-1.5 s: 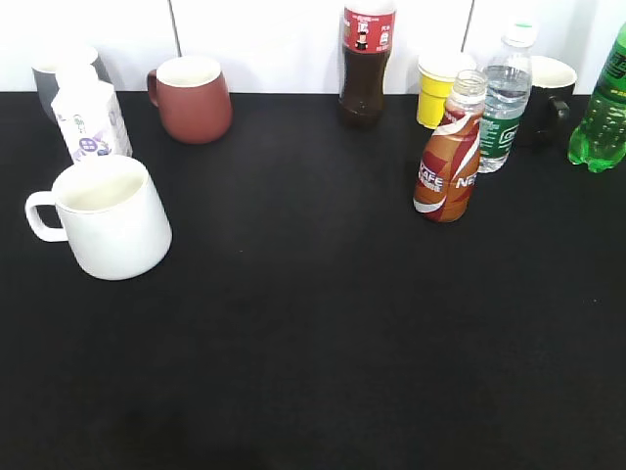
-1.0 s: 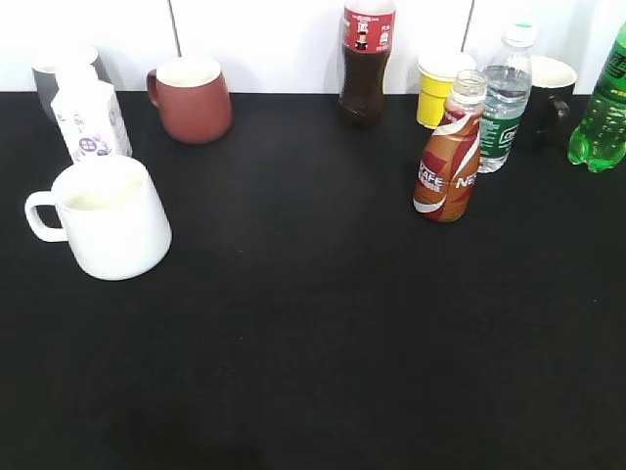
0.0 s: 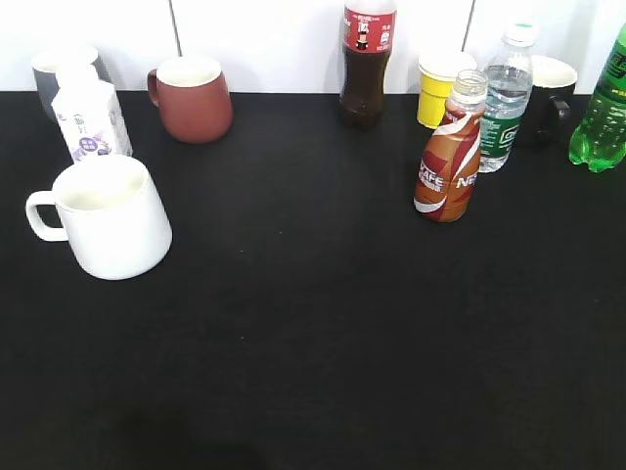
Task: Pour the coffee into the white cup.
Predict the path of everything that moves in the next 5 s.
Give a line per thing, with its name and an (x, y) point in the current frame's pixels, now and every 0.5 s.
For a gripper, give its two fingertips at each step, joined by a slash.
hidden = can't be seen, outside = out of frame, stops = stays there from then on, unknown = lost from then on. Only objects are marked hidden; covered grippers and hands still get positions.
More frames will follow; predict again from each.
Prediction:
white mug: (108, 216) (111, 211) (114, 205) (140, 194) (192, 178) (197, 179) (197, 179) (197, 179) (256, 202) (357, 196) (394, 186)
Nescafe coffee bottle: (451, 151) (451, 151) (451, 151) (451, 151) (451, 151) (451, 151) (452, 150) (454, 148) (460, 98) (477, 47) (484, 43)
robot's left gripper: outside outside/(35, 216) (27, 203)/(66, 205) (74, 184)/(78, 184) (173, 126)/(175, 127) (174, 129)/(177, 130) (174, 129)/(177, 130) (174, 129)/(177, 130) (200, 144)/(203, 145) (351, 117)/(353, 120) (370, 119)/(373, 122)
robot's right gripper: outside outside outside outside outside (604, 106)/outside (457, 193)/(503, 174) (408, 180)/(445, 160) (407, 171)/(437, 151) (443, 67)/(477, 12) (461, 61)/outside

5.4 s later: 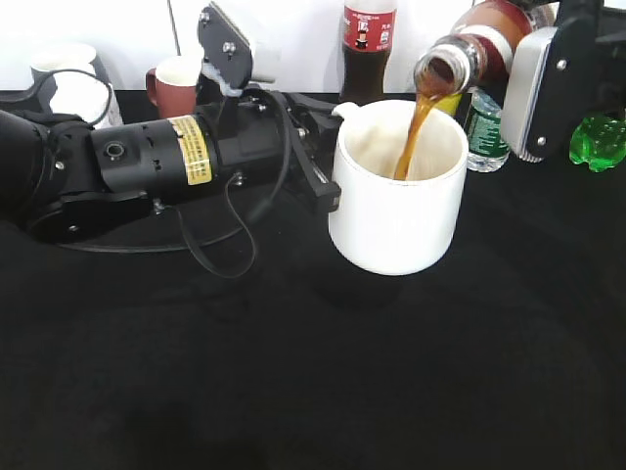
white mug: (394, 186) (394, 195) (393, 200) (392, 203) (381, 190) (201, 181) (197, 177) stops
Nescafe coffee bottle: (489, 41) (489, 42) (488, 48) (487, 50) (493, 5) (492, 0) (494, 0) (498, 1) (500, 25) (460, 111) (464, 137)
robot's left gripper: (370, 119)/(373, 122) (372, 127)/(375, 130) (372, 133)/(374, 135) (372, 134)/(375, 137) (359, 126)/(361, 128) (171, 136)/(173, 137) (158, 148)/(162, 149) (122, 182)/(144, 186) (107, 163)/(131, 171) (114, 166)/(138, 175) (115, 166)/(138, 175)
robot's right gripper: (464, 59)/outside (464, 58)/outside (466, 56)/outside (467, 54)/outside (442, 28)/outside (441, 19)/outside (445, 13)/outside (447, 9)/outside (459, 32)/(503, 17) (412, 151)/(446, 133) (429, 177)/(465, 163)

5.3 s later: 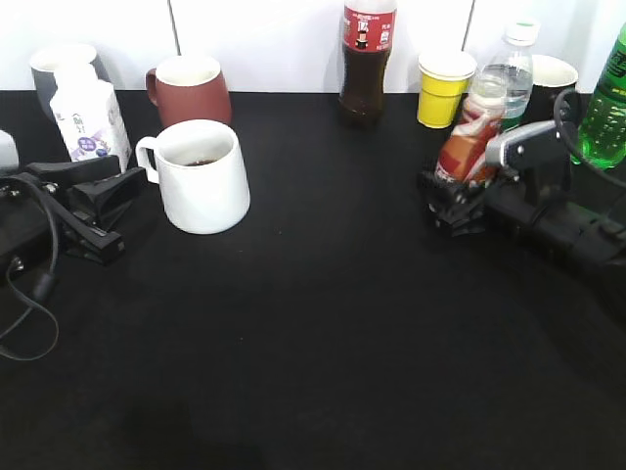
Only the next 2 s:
robot's left gripper: (115, 166)/(139, 175) (81, 202)/(107, 210) outside outside outside
robot's right gripper: (423, 181)/(463, 166) (476, 217)/(527, 201) (580, 158)/outside outside outside

